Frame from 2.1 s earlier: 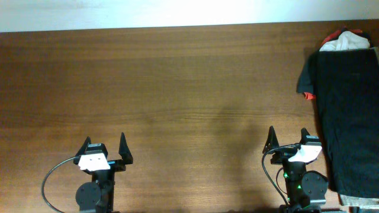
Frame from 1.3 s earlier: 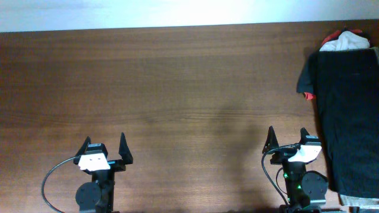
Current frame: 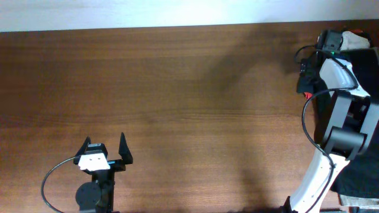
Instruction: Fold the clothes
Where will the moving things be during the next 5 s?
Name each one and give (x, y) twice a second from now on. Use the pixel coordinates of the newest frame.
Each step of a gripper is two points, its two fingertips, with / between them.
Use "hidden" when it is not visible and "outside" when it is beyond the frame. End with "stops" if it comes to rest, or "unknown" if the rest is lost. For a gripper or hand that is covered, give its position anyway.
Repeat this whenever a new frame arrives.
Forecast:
black shorts: (352, 122) (352, 122) (336, 119) (261, 113) (198, 109) (186, 108) (186, 108) (187, 108) (188, 108) (179, 114) (156, 129)
robot's left gripper: (88, 137)/(120, 133) (88, 137)/(120, 133) (88, 137)/(120, 133) (88, 137)/(120, 133) (88, 137)/(120, 133) (88, 137)/(120, 133) (90, 131)/(121, 127) (84, 119)/(109, 110) (106, 112)/(114, 110) (110, 116)/(110, 116) (59, 116)/(59, 116)
robot's right gripper: (309, 70)/(337, 71) (323, 71)/(324, 71) (318, 50)/(318, 50) (214, 48)/(215, 48) (116, 91)/(126, 85) (270, 51)/(300, 65) (218, 148)/(247, 152) (214, 160)/(241, 166) (211, 161)/(237, 168) (226, 162)/(226, 162) (294, 91)/(294, 91)

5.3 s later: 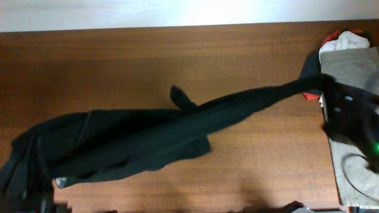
black shorts: (142, 137) (181, 137) (157, 93) (148, 107) (140, 118) (137, 122) (138, 122) (151, 120) (148, 118) (143, 117) (143, 117)
robot's left gripper: (38, 129)/(38, 129) (57, 109)/(57, 109) (84, 48)/(84, 48) (71, 90)/(71, 90) (73, 114)/(73, 114) (41, 129)/(68, 115) (83, 126)/(83, 126) (104, 104)/(104, 104) (98, 105)/(98, 105) (69, 118)/(93, 101) (62, 128)/(87, 112)
robot's right gripper: (327, 85)/(327, 86) (353, 73)/(353, 73) (223, 28)/(223, 28) (208, 107)/(209, 107) (209, 147)/(210, 147) (213, 134)/(230, 136) (193, 149)/(194, 149) (233, 77)/(238, 78) (218, 94)/(218, 94) (200, 91)/(216, 90) (201, 142)/(216, 138)

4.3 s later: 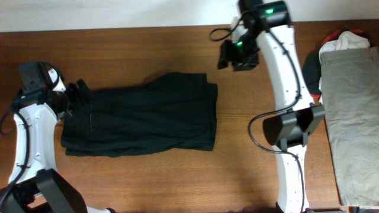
black shorts: (143, 117) (143, 117) (144, 117) (146, 117) (148, 117) (149, 117) (161, 120) (167, 121) stops
robot's left gripper: (66, 105)/(88, 90) (62, 128)/(87, 111) (62, 128)/(87, 112) (62, 128)/(87, 112) (62, 128)/(87, 112) (62, 128)/(87, 111) (63, 127)/(88, 111) (70, 125)/(93, 108) (127, 98)/(127, 98) (94, 98)/(102, 95) (82, 125)/(100, 111)
robot's right gripper: (219, 67)/(234, 69) (208, 134)/(221, 131) (206, 139)/(212, 137) (204, 132)/(210, 131) (223, 143)/(223, 143) (206, 133)/(218, 132) (212, 140)/(212, 140) (239, 151)/(247, 152) (221, 98)/(221, 98) (250, 69)/(251, 69) (249, 62)/(277, 71)

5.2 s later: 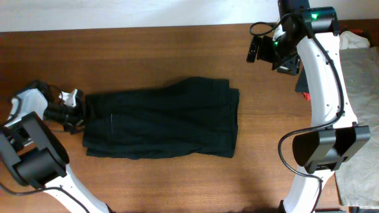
black shorts: (165, 120) (137, 112) (181, 111) (184, 112) (186, 113) (186, 114) (186, 110) (186, 110) (129, 95) (47, 71) (47, 54)
robot's left gripper: (90, 126)/(105, 114) (80, 95)/(80, 95) (170, 86)/(170, 86) (197, 105)/(222, 110) (202, 112)/(203, 112) (212, 107)/(212, 107) (221, 84)/(225, 85) (133, 94)/(155, 90) (163, 110)/(167, 109) (35, 102)/(35, 100) (54, 77)/(55, 73)

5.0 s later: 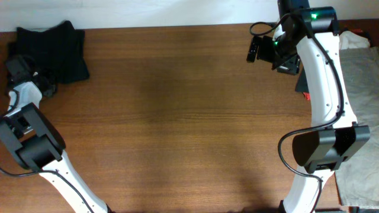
robot's left gripper: (54, 77)/(55, 73) (47, 75)/(48, 71) (37, 79)/(48, 58) (29, 79)/(50, 54) (40, 99)/(63, 73) (41, 99)/(63, 73) (41, 99)/(63, 73) (41, 99)/(63, 73) (40, 99)/(63, 73) (71, 102)/(97, 83) (107, 130)/(138, 135)
robot's right gripper: (249, 61)/(278, 70) (249, 61)/(278, 70) (249, 61)/(278, 70) (240, 58)/(267, 69) (254, 133)/(288, 117) (257, 127)/(291, 115) (263, 125)/(295, 119) (260, 130)/(289, 127) stops

